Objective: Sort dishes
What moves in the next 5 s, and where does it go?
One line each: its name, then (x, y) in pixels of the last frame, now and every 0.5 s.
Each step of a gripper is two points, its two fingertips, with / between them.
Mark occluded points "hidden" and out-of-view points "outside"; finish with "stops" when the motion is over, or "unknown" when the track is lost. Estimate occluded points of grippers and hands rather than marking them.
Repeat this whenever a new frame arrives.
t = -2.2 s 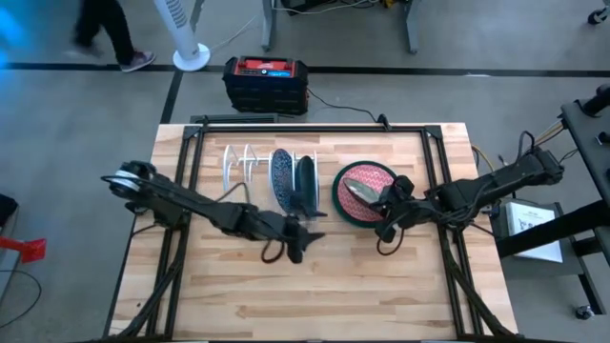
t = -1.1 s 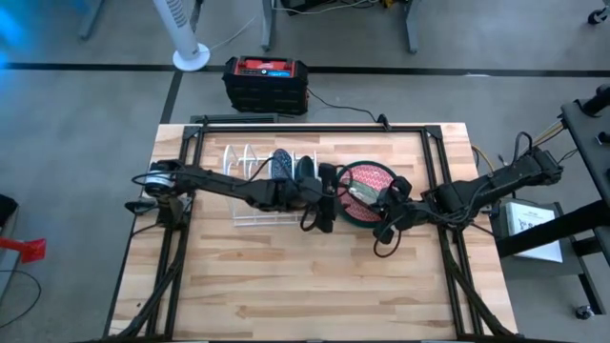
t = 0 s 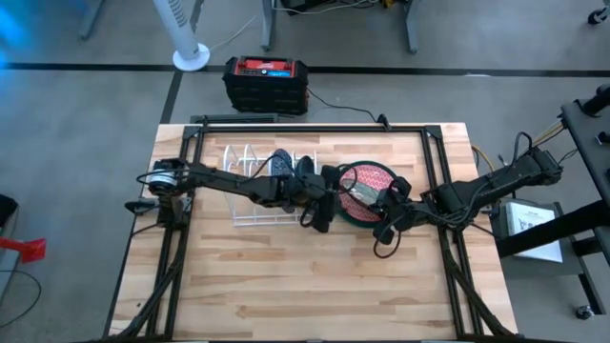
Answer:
robot's left gripper: (352, 189)/(349, 206) (359, 195)/(355, 206) (357, 200)/(357, 202) (356, 200)/(355, 202) (356, 200)/(355, 203) (356, 198)/(354, 204) (358, 189)/(352, 203) (352, 169)/(345, 189) (323, 131)/(319, 156) (282, 106)/(283, 136) (261, 99)/(264, 130)
robot's right gripper: (368, 208)/(368, 208) (367, 210)/(367, 209) (367, 215)/(370, 208) (374, 221)/(378, 209) (373, 216)/(375, 210) (374, 214)/(374, 212) (373, 214)/(374, 211) (374, 211)/(376, 209) (371, 210)/(373, 208) (369, 201)/(369, 200) (365, 202)/(366, 201)

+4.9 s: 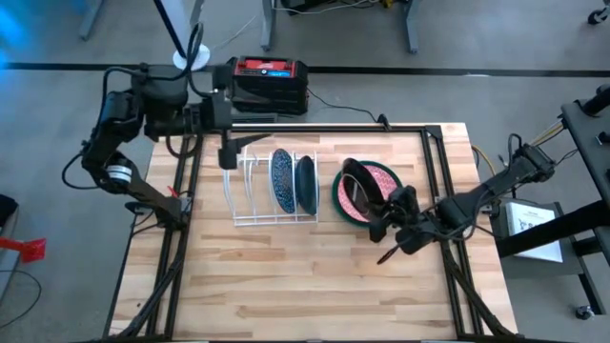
camouflage plate: (362, 189) (351, 186) (328, 187) (298, 187) (270, 177) (259, 175) (259, 176) (261, 178) stops
robot's left gripper: (266, 101)/(268, 132) (247, 93)/(251, 125) (229, 82)/(235, 115) (230, 78)/(236, 111) (227, 64)/(237, 100) (225, 63)/(235, 99) (226, 65)/(236, 100) (226, 65)/(236, 101) (227, 66)/(236, 101) (232, 67)/(241, 103) (241, 76)/(248, 110)
robot's right gripper: (366, 202)/(367, 201) (357, 199)/(357, 198) (326, 209)/(327, 208) (291, 202)/(292, 202) (265, 189)/(266, 188) (258, 181)/(258, 181) stops

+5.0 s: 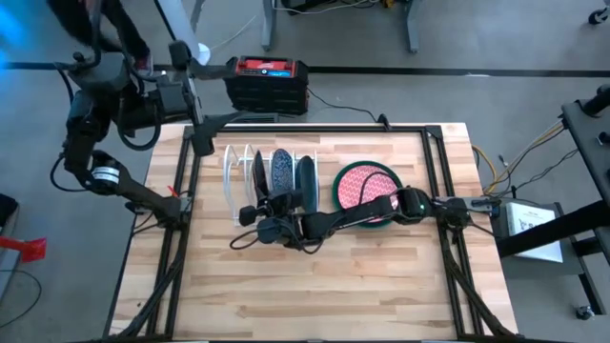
robot's left gripper: (241, 76)/(248, 110) (244, 79)/(251, 113) (245, 81)/(251, 115) (246, 85)/(251, 119) stops
robot's right gripper: (258, 184)/(259, 183) (258, 183)/(259, 183) (259, 185)/(259, 185) (259, 184)/(260, 184) (260, 184)/(260, 184) (260, 185)/(260, 185) (258, 185)/(262, 184) (256, 186)/(262, 184) (252, 189)/(264, 185) (251, 196)/(263, 192) (250, 204)/(262, 200)

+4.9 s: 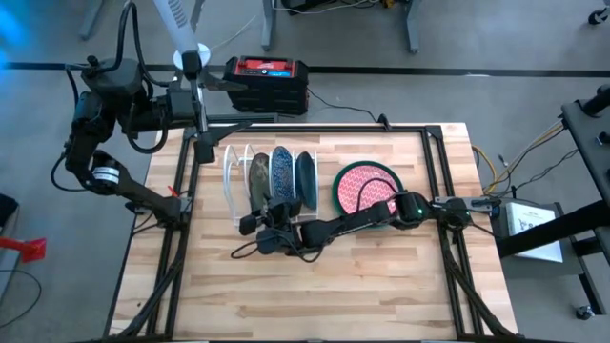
robot's left gripper: (247, 89)/(251, 122) (249, 94)/(251, 127) (274, 108)/(275, 139) (276, 100)/(281, 130) (274, 100)/(279, 130) (275, 99)/(280, 129) (291, 115)/(295, 142) (324, 161)/(325, 183) (325, 199)/(326, 209) (329, 228)/(329, 229) (332, 229)/(332, 229)
robot's right gripper: (250, 200)/(263, 196) (256, 220)/(269, 215) (301, 221)/(314, 215) (327, 219)/(341, 213) (350, 215)/(363, 208) (374, 212)/(385, 205) (382, 204)/(392, 199) (382, 201)/(390, 196) (374, 205)/(380, 200) (371, 199)/(373, 197) (370, 200)/(370, 200)

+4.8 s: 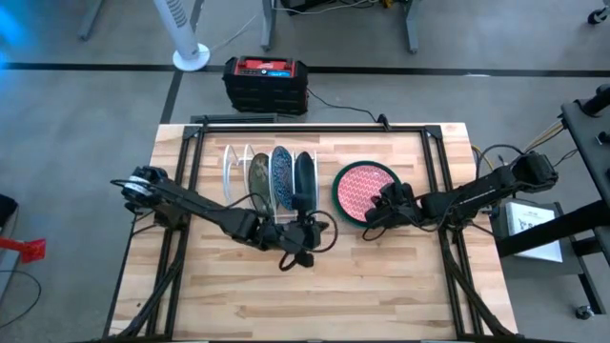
pink patterned plate: (368, 193) (368, 193) (363, 201) (363, 221) (368, 232) (369, 232) (370, 232) stops
large green plate: (368, 194) (368, 194) (364, 199) (362, 216) (365, 227) stops
robot's left gripper: (329, 224)/(329, 224) (334, 230)/(334, 230) (340, 234)/(340, 234) (339, 236)/(339, 236) (335, 239)/(335, 239) (339, 242)/(339, 242) (348, 240)/(348, 240) (345, 239)/(345, 239) stops
robot's right gripper: (370, 198)/(371, 198) (371, 203)/(371, 203) (365, 213)/(365, 213) (366, 237)/(366, 237) (379, 234)/(379, 234) (390, 222)/(390, 222) (391, 221)/(395, 217) (385, 224)/(394, 217) (386, 227)/(397, 219) stops

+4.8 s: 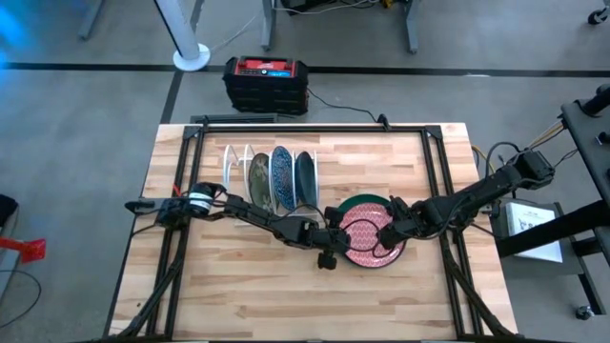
pink patterned plate: (373, 235) (372, 235) (371, 236) (368, 237) (366, 238) (364, 239) (363, 240) stops
large green plate: (369, 230) (369, 230) (369, 231) (370, 234) (369, 237) (365, 238) (364, 239) stops
robot's right gripper: (386, 230)/(397, 222) (388, 226)/(399, 217) (383, 228)/(394, 219) (377, 228)/(388, 220) (378, 231)/(387, 226) (379, 226)/(381, 224) (384, 222)/(384, 222) (384, 225)/(385, 225) (378, 235)/(386, 232) (371, 235)/(378, 232) (373, 227)/(374, 227)

